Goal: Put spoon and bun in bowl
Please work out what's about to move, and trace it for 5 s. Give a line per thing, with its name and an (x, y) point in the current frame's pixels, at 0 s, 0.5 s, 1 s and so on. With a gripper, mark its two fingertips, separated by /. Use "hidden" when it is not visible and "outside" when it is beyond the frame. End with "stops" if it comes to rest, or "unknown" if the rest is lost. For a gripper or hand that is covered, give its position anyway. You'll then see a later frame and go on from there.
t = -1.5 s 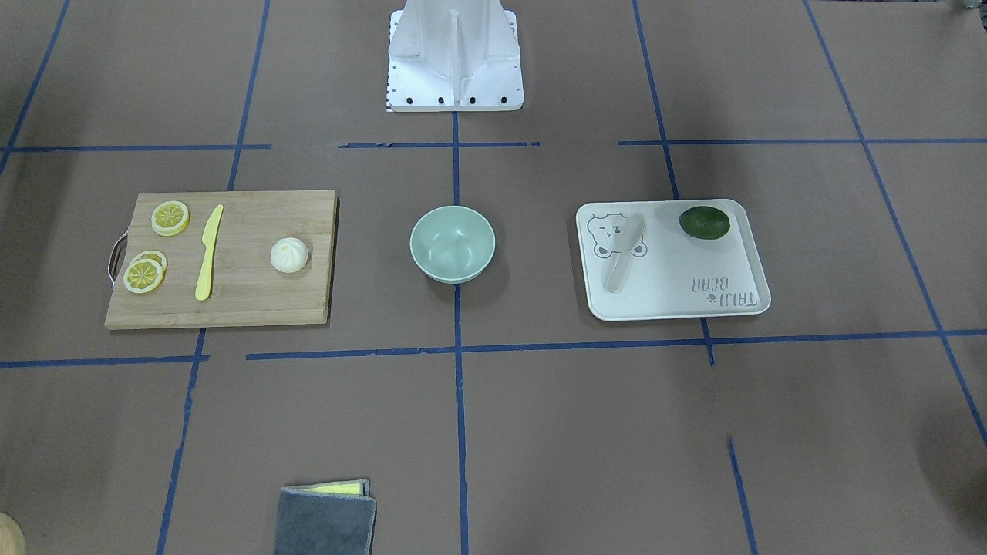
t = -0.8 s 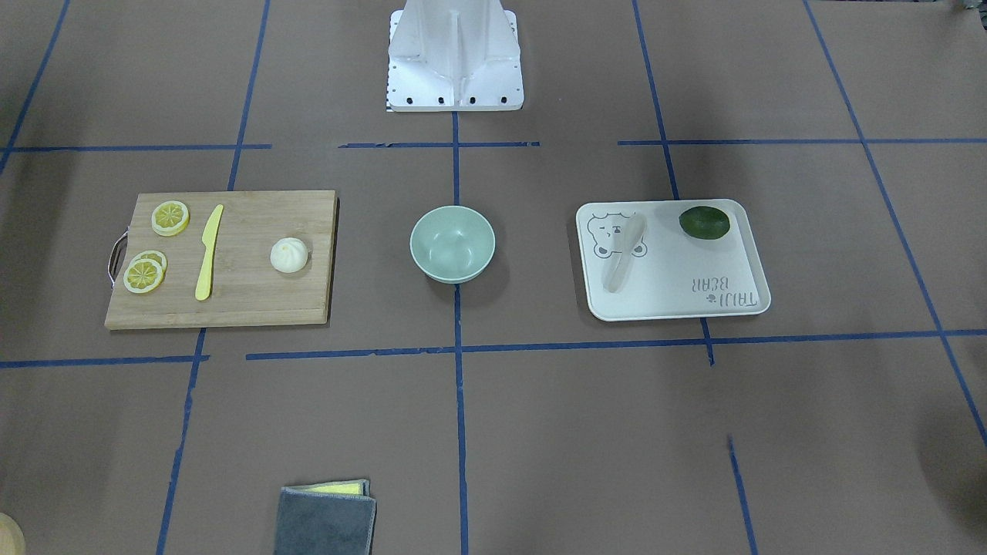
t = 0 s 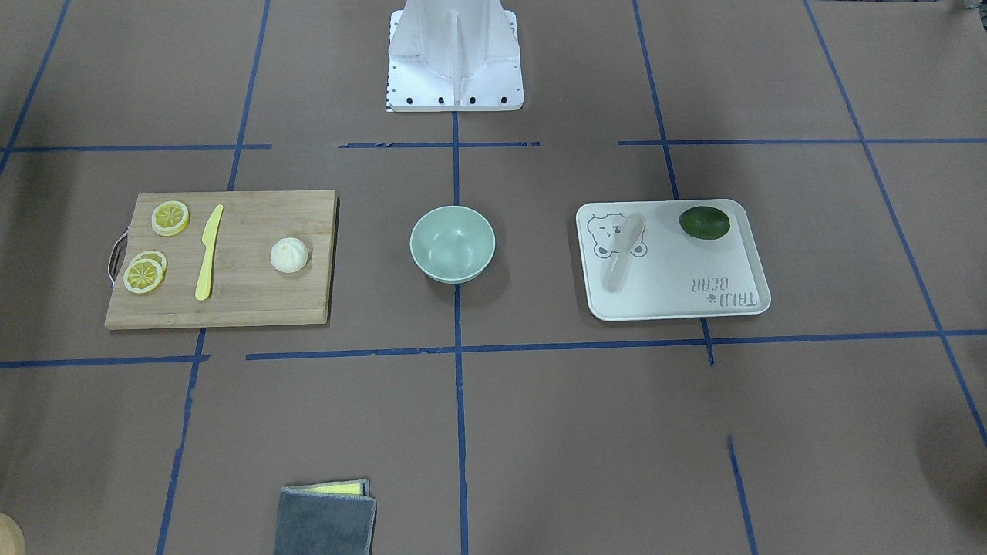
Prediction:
white spoon: (625, 251) (625, 251) (625, 251) (625, 251) (625, 251) (625, 251) (625, 251) (606, 252) (584, 252) (563, 253) (533, 254)
robot's left gripper: outside (932, 278)/(867, 238) (768, 279)/(718, 242) (679, 289)/(629, 264) (652, 278)/(607, 256) (646, 276)/(607, 256) (643, 275)/(611, 260) (626, 268)/(622, 267) (620, 261)/(617, 259) (540, 262)/(536, 263) (483, 266)/(479, 268)

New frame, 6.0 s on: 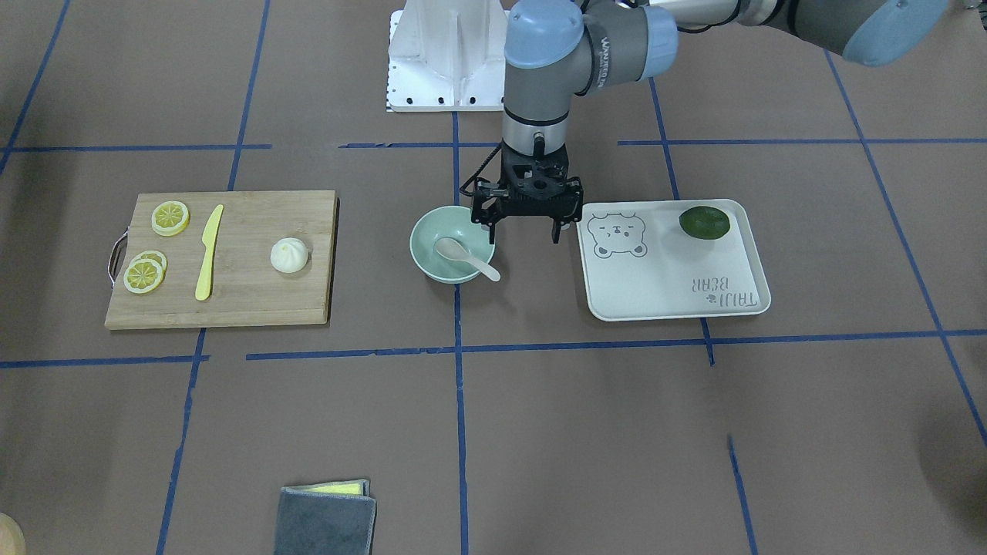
white bun: (288, 254) (288, 254) (288, 254) (288, 254) (288, 254) (288, 254) (288, 254) (316, 247) (349, 239) (381, 230) (430, 236)
robot's left gripper: (554, 240)/(496, 240) (719, 281)/(650, 261) outside/(911, 272) outside outside stops
robot's right gripper: outside outside outside (23, 196)/outside (185, 198)/(120, 217) (283, 233)/(226, 249) (313, 244)/(263, 257) (308, 249)/(277, 257) (318, 245)/(312, 247) (408, 223)/(404, 224) (460, 236)/(455, 236)

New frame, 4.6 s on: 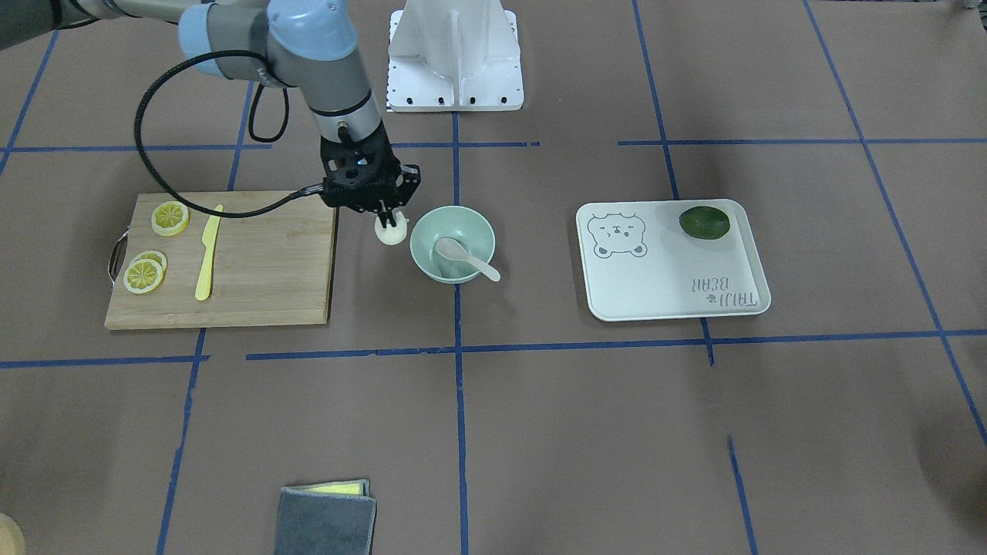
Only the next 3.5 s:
white bun: (390, 228) (444, 239) (445, 245) stops
robot's right gripper: (430, 224)/(426, 225) (461, 237)/(455, 238) (480, 232)/(435, 235) (424, 241)/(364, 251) (221, 265)/(153, 288) outside outside outside

